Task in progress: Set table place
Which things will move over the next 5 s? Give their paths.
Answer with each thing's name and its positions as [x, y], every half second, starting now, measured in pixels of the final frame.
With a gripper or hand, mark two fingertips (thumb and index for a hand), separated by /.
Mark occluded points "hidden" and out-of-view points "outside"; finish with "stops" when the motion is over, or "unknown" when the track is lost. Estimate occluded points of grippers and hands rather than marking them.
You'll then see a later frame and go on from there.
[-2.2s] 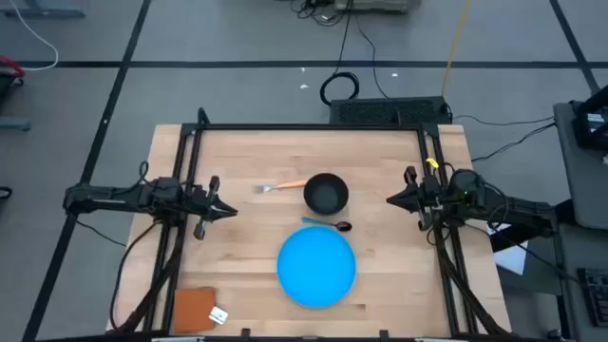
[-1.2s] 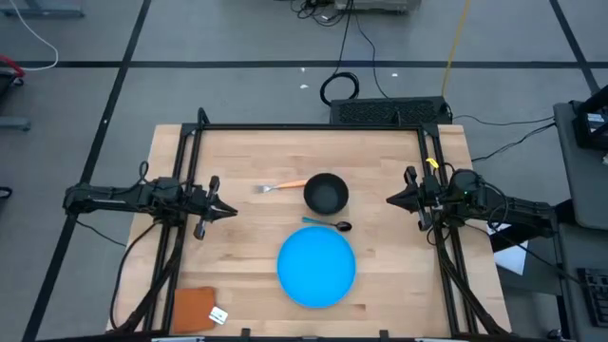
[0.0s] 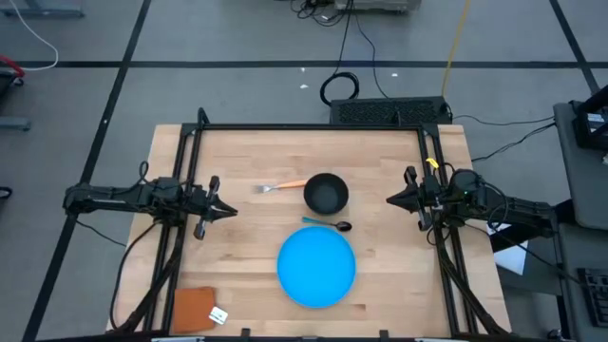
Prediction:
robot's left gripper: [238, 212]/[237, 215] [238, 212]/[237, 215] [238, 212]/[237, 215] [238, 212]/[237, 215] [238, 212]/[237, 215] [238, 211]/[237, 214] [237, 207]/[236, 210] [232, 202]/[231, 204] [233, 197]/[232, 200] [253, 175]/[254, 177] [299, 163]/[300, 173]

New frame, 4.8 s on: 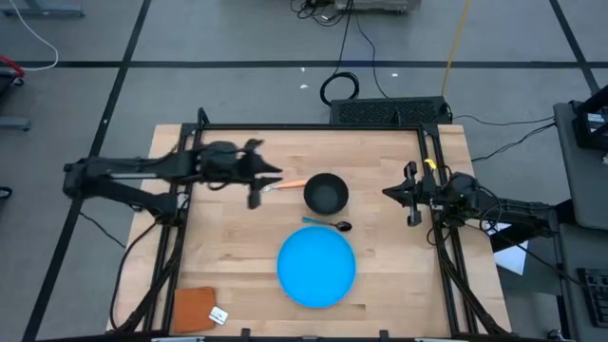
black bowl: [326, 194] [326, 194] [326, 194] [326, 194] [326, 194] [326, 194] [326, 194] [327, 199] [330, 207] [332, 216] [332, 233]
robot's left gripper: [284, 170]/[284, 178] [313, 169]/[314, 177] [318, 184]/[317, 195] [320, 194]/[312, 208] [319, 200]/[311, 214] [315, 199]/[307, 212] [314, 199]/[308, 209] [312, 205]/[311, 206] [314, 205]/[314, 205] [316, 227]/[316, 227] [315, 257]/[315, 257]

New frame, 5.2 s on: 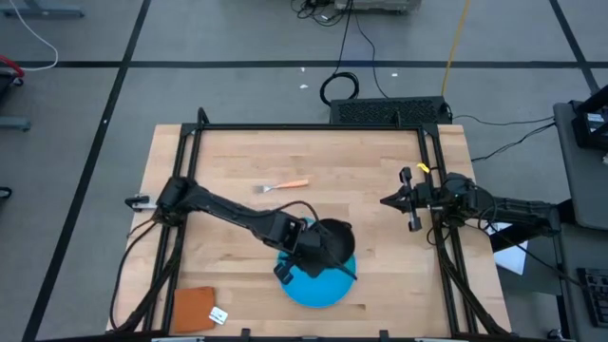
black bowl: [332, 241] [325, 254] [320, 260] [318, 261] [316, 262] stops
robot's left gripper: [313, 262]/[313, 262] [310, 271]/[309, 271] [305, 282]/[305, 282] [305, 280]/[304, 280] [304, 281]/[303, 281] [305, 285]/[305, 285] [303, 283]/[302, 284] [306, 281]/[301, 288] [309, 279]/[302, 291] [305, 252]/[304, 253] [300, 220]/[300, 221]

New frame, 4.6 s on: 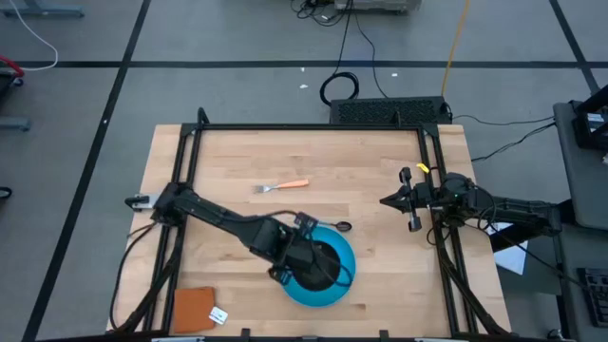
robot's left gripper: [304, 246]/[304, 246] [294, 213]/[294, 214] [273, 202]/[273, 202] [262, 191]/[262, 191] [261, 189]/[262, 190] [261, 188]/[262, 191] [261, 189]/[262, 192] [260, 188]/[261, 191] [253, 197]/[253, 200] stops
robot's right gripper: [380, 201]/[380, 201] [380, 201]/[380, 201] [379, 201]/[379, 201] [368, 186]/[368, 186] [349, 181]/[349, 181] [325, 180]/[325, 172] [302, 181]/[301, 173] [284, 189]/[283, 181] [282, 186]/[283, 178] [280, 191]/[282, 183] [280, 192]/[281, 183]

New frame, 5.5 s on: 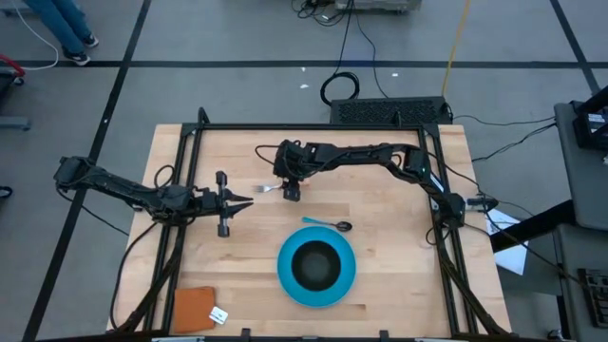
fork with orange handle: [282, 186] [282, 186] [281, 186] [279, 184] [296, 175] [328, 185] [356, 201] [362, 224] [372, 242] [377, 259] [367, 260]
robot's left gripper: [253, 200]/[253, 204] [253, 200]/[253, 204] [253, 200]/[253, 204] [253, 202]/[253, 206] [251, 202]/[251, 205] [250, 205]/[251, 208] [250, 198]/[250, 202] [249, 198]/[250, 202] [249, 195]/[250, 199] [246, 192]/[247, 195] [242, 186]/[243, 190]
robot's right gripper: [281, 188]/[282, 179] [283, 192]/[284, 184] [282, 189]/[282, 187] [279, 187]/[279, 186] [294, 178]/[294, 176] [333, 176]/[333, 175] [355, 204]/[356, 203] [369, 226]/[370, 225] [375, 245]/[376, 244] [377, 254]/[378, 253] [364, 261]/[365, 261]

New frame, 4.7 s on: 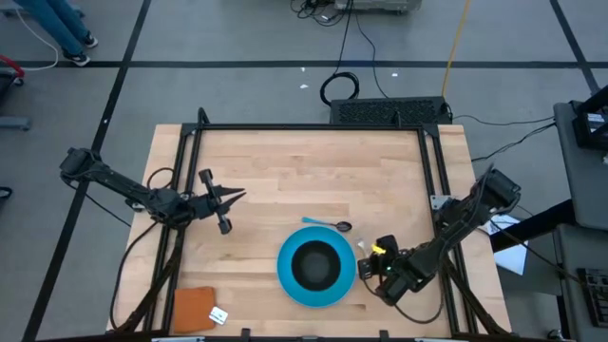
passer-by's hand: outside outside outside outside outside outside outside [125, 155]/[123, 164] [156, 110]/[152, 120] [211, 73]/[207, 82] [253, 54]/[249, 63]
robot's left gripper: [245, 190]/[246, 193] [240, 185]/[242, 188] [241, 186]/[242, 189] [241, 186]/[243, 189] [242, 186]/[243, 189] [242, 184]/[243, 187] [251, 180]/[251, 180] [257, 180]/[257, 180] [279, 178]/[279, 178] [287, 177]/[287, 179] [288, 182]/[288, 183]
robot's right gripper: [368, 258]/[370, 258] [363, 259]/[364, 258] [366, 254]/[369, 253] [368, 254]/[372, 253] [368, 250]/[375, 247] [368, 230]/[373, 224] [376, 204]/[376, 204] [385, 200]/[385, 200] [375, 207]/[375, 207] stops

